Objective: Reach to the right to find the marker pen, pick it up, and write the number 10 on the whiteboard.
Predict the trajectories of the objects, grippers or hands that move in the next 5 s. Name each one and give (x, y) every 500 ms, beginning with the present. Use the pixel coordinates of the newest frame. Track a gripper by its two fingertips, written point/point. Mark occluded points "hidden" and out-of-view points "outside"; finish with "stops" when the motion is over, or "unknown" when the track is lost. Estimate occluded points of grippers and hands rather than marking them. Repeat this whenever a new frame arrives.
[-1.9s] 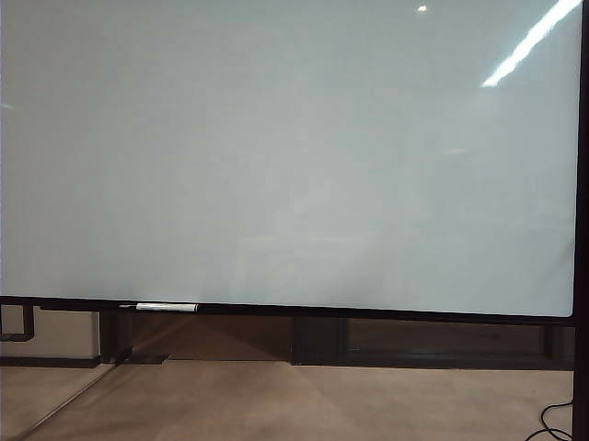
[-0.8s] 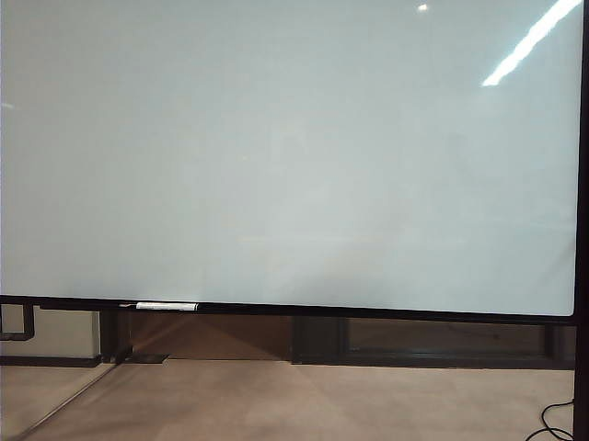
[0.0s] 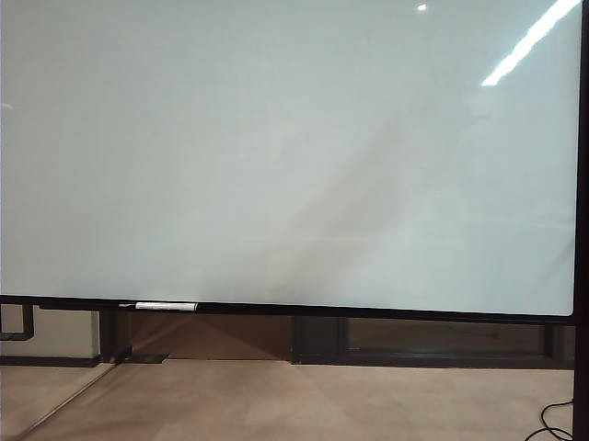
robot's left gripper: outside outside outside outside outside/(14, 59) outside (180, 95)/(181, 94) (183, 116)/(183, 115) (183, 117)/(184, 117) (183, 117)/(184, 116) (184, 113)/(185, 112)

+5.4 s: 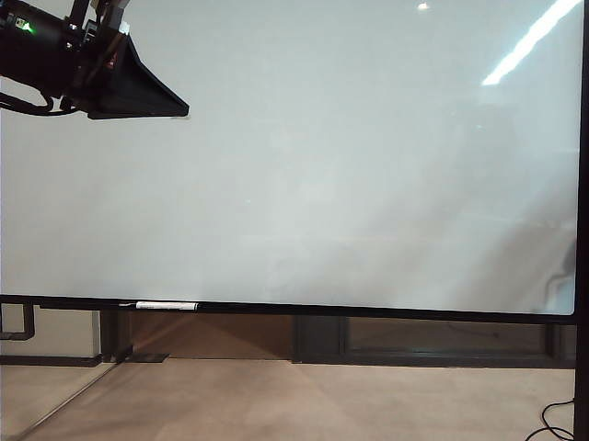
marker pen: hidden hidden hidden hidden hidden hidden hidden hidden hidden (531, 39) (488, 30)
robot's left gripper: (184, 110)/(185, 110) (185, 110)/(185, 109) (185, 106)/(186, 106) (185, 106)/(186, 106) (185, 104)/(186, 103) (186, 98)/(187, 97) (185, 104)/(186, 104) (186, 116)/(187, 116) (186, 116)/(187, 116) (187, 104)/(187, 103) (194, 39)/(194, 38)
robot's right gripper: outside outside outside outside outside outside outside outside outside (531, 39)/(539, 40) (482, 39)/(490, 40)

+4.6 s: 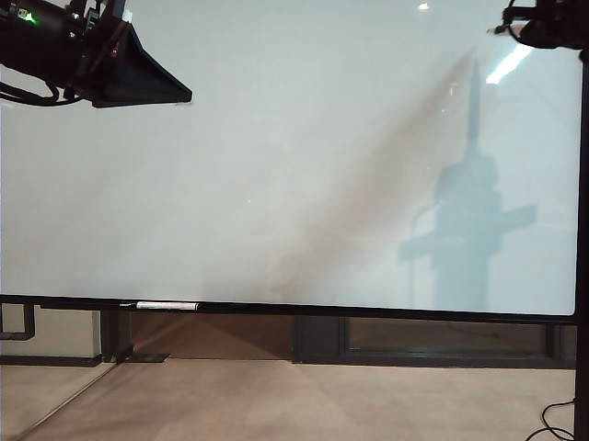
marker pen: (522, 30) (476, 30) (430, 32) (385, 28) (358, 15) (359, 10) (361, 12) (359, 21) (357, 38) (356, 66) (364, 52)
robot's left gripper: (188, 96)/(188, 96) (193, 37)/(194, 36) (183, 53)/(183, 52) (169, 25)/(170, 25) (151, 23)/(152, 23) stops
robot's right gripper: (519, 38)/(527, 38) (472, 39)/(480, 40) (429, 42)/(436, 43) (389, 31)/(396, 32) (362, 21)/(369, 23) (362, 18)/(369, 20) (363, 17)/(370, 19) (363, 25)/(369, 26) (361, 47)/(367, 48) (361, 94)/(368, 95) (367, 63)/(374, 64)

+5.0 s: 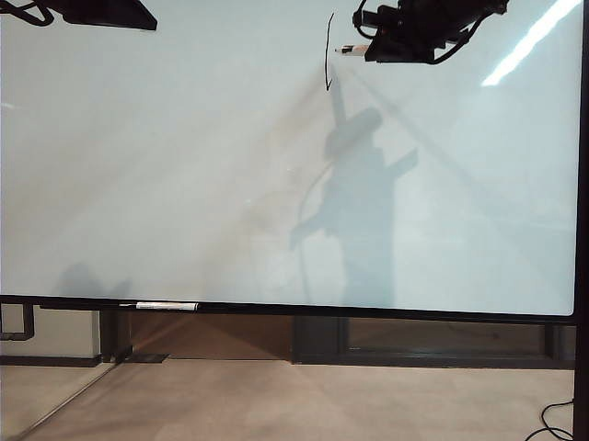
marker pen: (364, 51) (385, 9) (387, 15) (386, 28) (385, 57) (383, 89) (380, 80) (382, 43) (380, 28) (390, 28) (393, 30)
robot's left gripper: (152, 24)/(153, 24) (152, 25)/(153, 25) (152, 24)/(153, 24) (154, 23)/(155, 23) (159, 18)/(160, 18) (160, 16)/(161, 16) (160, 16)/(161, 16) (160, 17)/(161, 17) (162, 19)/(163, 19) (162, 19)/(163, 19) (163, 13)/(164, 13)
robot's right gripper: (368, 59)/(374, 60) (386, 18)/(393, 18) (389, 23)/(397, 23) (391, 37)/(398, 38) (387, 74)/(394, 75) (386, 112)/(393, 112) (379, 92)/(386, 93) (382, 59)/(389, 59) (381, 37)/(388, 38) (392, 46)/(399, 46) (393, 47)/(401, 47)

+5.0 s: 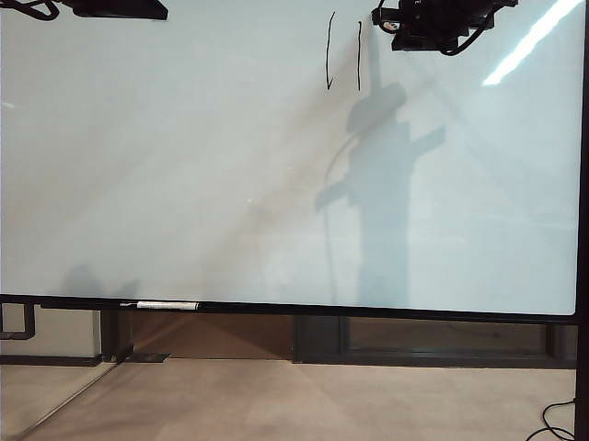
marker pen: (393, 29) (385, 39) (385, 39) (388, 42) (397, 42) (407, 41) (411, 48) (412, 71) (412, 87) (411, 100) (377, 99)
robot's right gripper: (393, 47)/(401, 47) (386, 57)/(393, 58) (385, 57)/(392, 58) (392, 61)/(399, 62) (405, 54)/(412, 55) (414, 61)/(421, 61) (414, 69)/(422, 69) (417, 102)/(424, 102) (416, 111)/(424, 111) (409, 120)/(417, 120) (379, 116)/(387, 117)

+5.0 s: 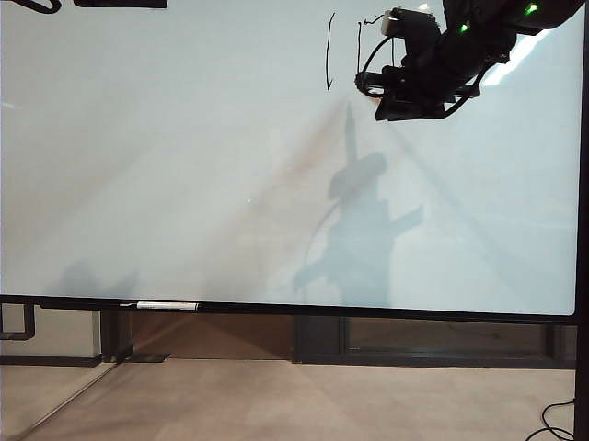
marker pen: (377, 98) (375, 109) (376, 109) (383, 107) (399, 107) (419, 109) (425, 82) (438, 32) hidden hidden hidden
robot's left gripper: (162, 2)/(163, 2) outside outside outside outside outside outside (125, 11)/(127, 11) outside outside outside
robot's right gripper: (379, 116)/(386, 117) (378, 121)/(385, 121) (379, 122)/(386, 123) (389, 130)/(396, 130) (406, 127)/(413, 127) (428, 126)/(435, 126) (420, 99)/(428, 99) (441, 50)/(449, 51) outside outside outside

